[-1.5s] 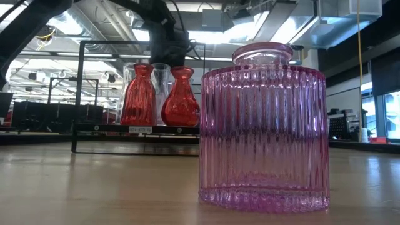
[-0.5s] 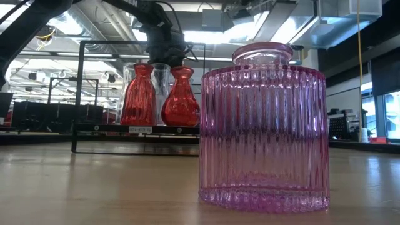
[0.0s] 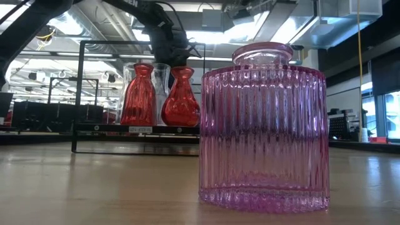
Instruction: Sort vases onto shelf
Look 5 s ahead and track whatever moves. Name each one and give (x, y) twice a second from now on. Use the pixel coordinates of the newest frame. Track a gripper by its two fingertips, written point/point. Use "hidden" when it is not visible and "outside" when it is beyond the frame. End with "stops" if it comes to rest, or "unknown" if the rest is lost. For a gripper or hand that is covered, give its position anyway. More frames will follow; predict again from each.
robot's left gripper: (174, 90)/(174, 90) (181, 93)/(181, 93) (185, 92)/(185, 92) (176, 86)/(176, 86) (166, 17)/(166, 17) outside (142, 10)/(142, 10) (138, 2)/(138, 2) outside outside (161, 0)/(161, 0)
robot's right gripper: outside/(243, 3) outside/(243, 3) outside/(243, 3) (241, 0)/(244, 5) (263, 49)/(267, 50) (302, 72)/(309, 73) (308, 86)/(320, 85) (313, 104)/(323, 102) (318, 118)/(323, 117) (301, 103)/(302, 103) (267, 64)/(267, 64)

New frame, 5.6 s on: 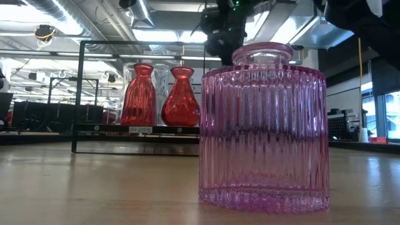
small clear glass vase: hidden hidden hidden (200, 102) (198, 102) (196, 104) (194, 104) (194, 104) (192, 104) stops
robot's left gripper: outside outside outside outside outside outside outside outside outside outside (140, 7)/(140, 7)
robot's right gripper: (226, 79)/(226, 79) (205, 80)/(205, 81) (197, 90)/(198, 90) (198, 90)/(199, 91) (197, 90)/(200, 92) (190, 83)/(194, 85) (188, 81)/(191, 84) (190, 83)/(193, 85) (191, 80)/(195, 82) (231, 43)/(234, 45) (309, 0)/(311, 6)

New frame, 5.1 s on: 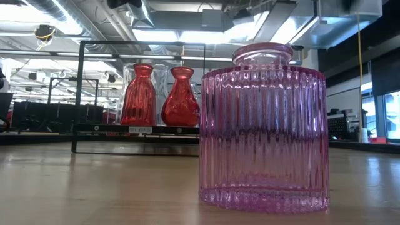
clear textured glass vase: hidden hidden hidden hidden hidden (335, 27) (282, 20) (228, 14) (213, 16) (213, 19) (193, 25)
robot's left gripper: (141, 6)/(141, 6) (141, 5)/(141, 5) (143, 3)/(143, 3) (142, 1)/(142, 1) outside outside outside (241, 0)/outside (235, 13)/(240, 3) (237, 6)/outside (219, 16)/(223, 10)
robot's right gripper: (345, 6)/(348, 11) outside outside outside outside outside outside outside outside outside outside

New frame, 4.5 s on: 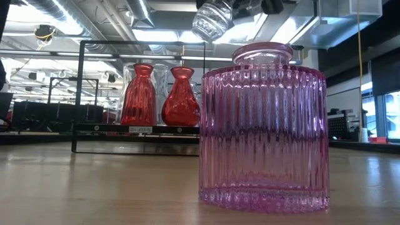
clear tapered glass vase: (130, 94) (130, 94) (130, 94) (130, 94) (130, 94) (137, 93) stops
clear textured glass vase: (213, 19) (193, 25) (173, 32) (144, 64) (136, 89) (152, 94) (163, 94) (168, 93) (172, 92) stops
robot's left gripper: (237, 6)/outside (219, 16)/(223, 10) (193, 18)/(197, 12) (154, 41)/(156, 35) (143, 77)/(144, 72) (163, 81)/(163, 77) (168, 91)/(171, 89) (166, 92)/(166, 90) (166, 90)/(166, 87) (166, 76)/(166, 71) (164, 91)/(165, 87)

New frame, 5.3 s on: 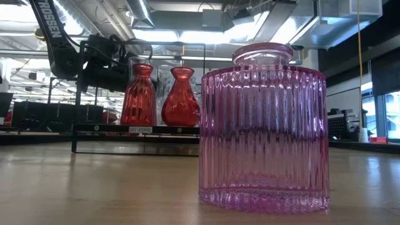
robot's left gripper: (164, 92)/(165, 87) (166, 87)/(166, 80) (166, 63)/(163, 49) (139, 84)/(142, 77) (134, 105)/(135, 104) (146, 108)/(147, 106) (145, 89)/(145, 88) (133, 41)/(133, 41) (143, 65)/(146, 60) (134, 74)/(139, 63) (134, 72)/(136, 68)

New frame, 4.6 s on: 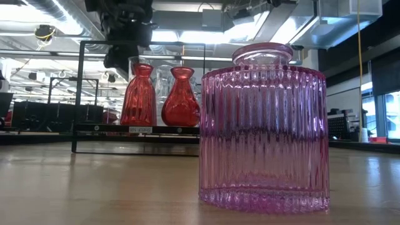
robot's left gripper: (133, 74)/(137, 65) (134, 73)/(135, 71) (135, 75)/(136, 74) (135, 75)/(136, 74) (133, 67)/(133, 67) (139, 78)/(139, 77) (138, 79)/(138, 78) (134, 81)/(135, 80) (136, 80)/(138, 76) (137, 78)/(139, 74) (139, 58)/(141, 54)

